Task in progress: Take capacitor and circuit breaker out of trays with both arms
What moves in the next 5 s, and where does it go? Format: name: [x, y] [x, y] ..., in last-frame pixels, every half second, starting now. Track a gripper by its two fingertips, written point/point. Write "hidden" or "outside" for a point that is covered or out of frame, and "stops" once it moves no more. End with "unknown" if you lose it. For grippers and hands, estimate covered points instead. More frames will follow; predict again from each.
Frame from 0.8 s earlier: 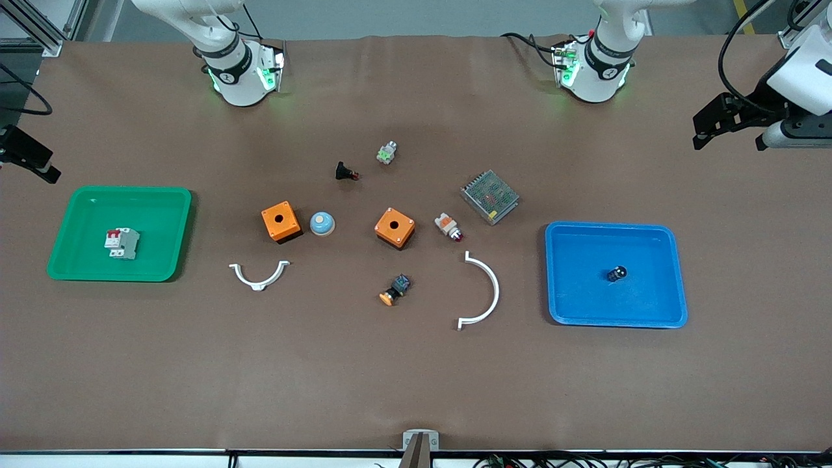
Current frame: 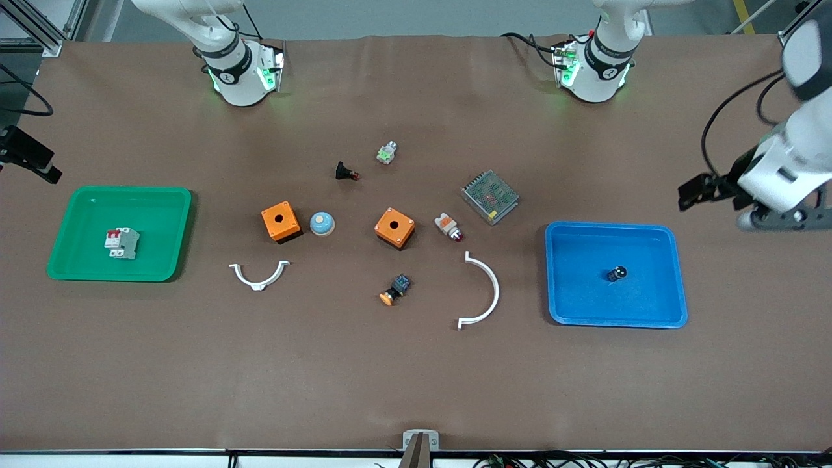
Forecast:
white and red circuit breaker: [122, 243] [122, 243] [122, 243] [122, 243] [122, 243] [122, 243] [121, 241] [112, 235] [174, 234] [252, 254] [309, 269]
small black capacitor: [616, 273] [616, 273] [616, 273] [612, 273] [579, 274] [547, 274] hidden hidden hidden hidden [471, 286]
robot's left gripper: [682, 206]/[733, 205] [635, 253]/[675, 253] [611, 268]/[636, 268] [608, 272]/[627, 272] [613, 282]/[625, 282] [565, 279]/[579, 278] [484, 283]/[498, 281] [462, 289]/[475, 286] [464, 299]/[494, 291] [551, 289]/[596, 278] [664, 232]/[720, 227]
robot's right gripper: [1, 174]/[57, 179] [46, 194]/[96, 199] [51, 226]/[92, 228] [67, 239]/[104, 239] [89, 235]/[123, 235] [95, 238]/[127, 238] [110, 239]/[125, 239] [99, 231]/[114, 230] [157, 228]/[174, 229] [259, 248]/[276, 249] [303, 266]/[318, 268]

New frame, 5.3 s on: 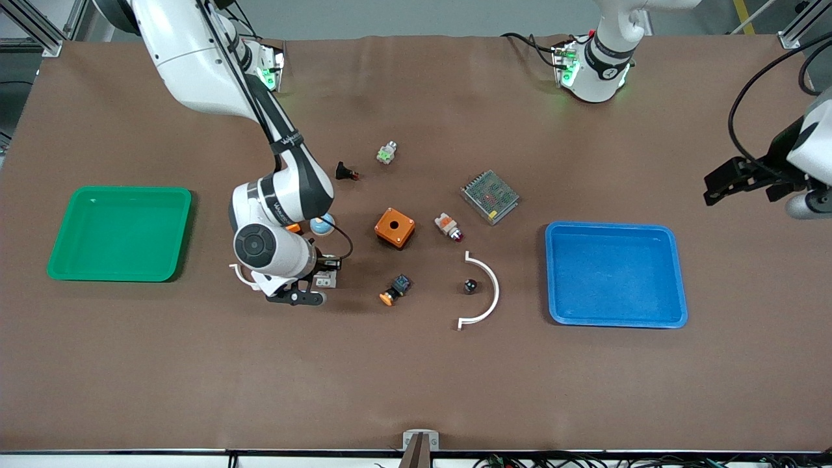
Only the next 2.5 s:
robot's left gripper: [708, 201]/[765, 197] [700, 172]/[756, 170] [696, 159]/[752, 158] stops
robot's right gripper: [317, 266]/[332, 267] [309, 259]/[335, 260] [220, 205]/[263, 210] [131, 183]/[173, 187] [58, 168]/[107, 172] [23, 160]/[75, 165]

